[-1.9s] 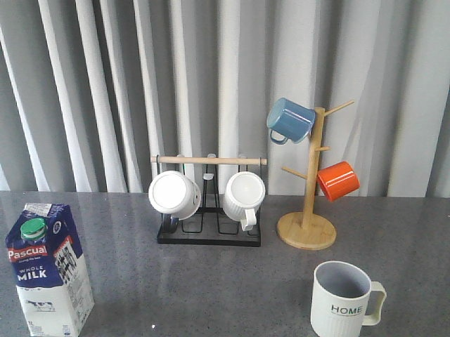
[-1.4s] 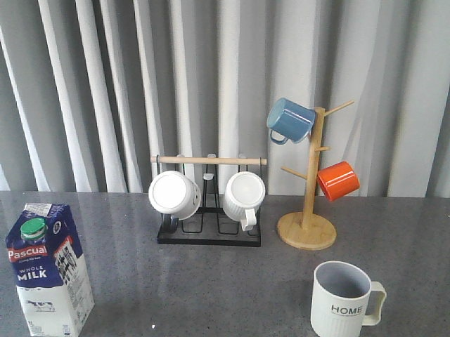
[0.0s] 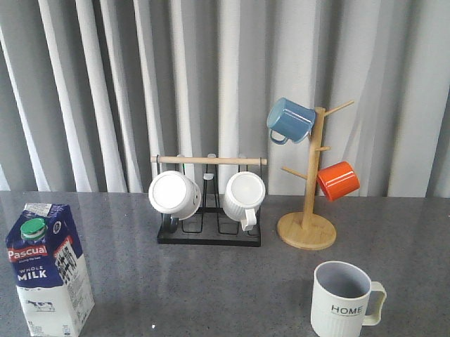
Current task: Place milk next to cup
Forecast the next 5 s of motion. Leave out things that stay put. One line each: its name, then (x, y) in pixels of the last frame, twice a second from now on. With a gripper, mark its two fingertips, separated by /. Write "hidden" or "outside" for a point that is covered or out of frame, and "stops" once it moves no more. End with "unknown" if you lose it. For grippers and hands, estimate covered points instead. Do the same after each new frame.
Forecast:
white HOME mug: (345, 301) (345, 301) (345, 301) (345, 301) (345, 301) (345, 301) (345, 301) (345, 301) (345, 301) (344, 301) (328, 293)
robot's right gripper: outside outside outside outside outside (418, 310)/outside (395, 310)/(425, 309) (386, 315)/(414, 312) (378, 315)/(404, 313) (368, 308)/(390, 307) (355, 278)/(356, 277)

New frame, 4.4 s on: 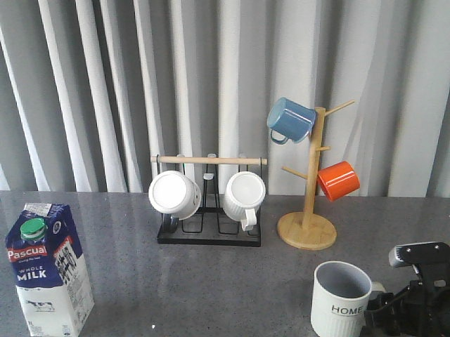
white HOME mug: (345, 301) (337, 300) (262, 245) (257, 309) (252, 312) (247, 315) stops
robot's right gripper: (370, 310)/(395, 309) (357, 289)/(358, 288) (281, 223)/(282, 222) (278, 298)/(280, 297) (271, 300)/(289, 295) (278, 285)/(298, 277) (324, 295)/(336, 289) outside outside stops

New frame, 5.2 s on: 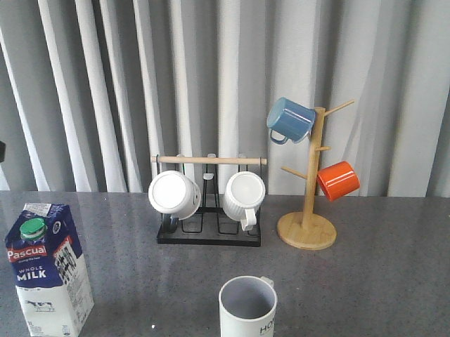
blue and white milk carton: (50, 271) (50, 271) (50, 271) (50, 271) (50, 271) (59, 265) (142, 176) (163, 226) (174, 252) (178, 263) (183, 275)
robot's left gripper: outside outside/(36, 182) (16, 204)/(52, 203) (16, 212)/(52, 212) (33, 251)/(66, 249) (46, 251)/(69, 248) (130, 159)/(148, 157) (166, 208)/(186, 212) (178, 261)/(198, 266) stops

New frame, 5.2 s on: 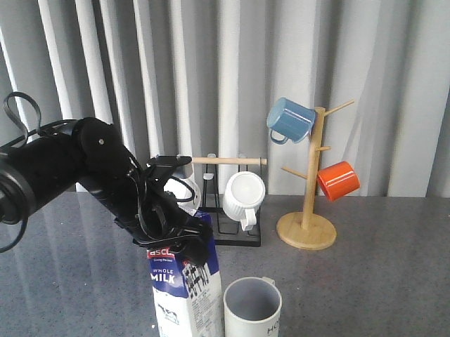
robot's left gripper: (184, 263)/(206, 267) (179, 250)/(209, 255) (166, 217)/(197, 223) (83, 141)/(116, 150) outside outside outside outside outside outside outside

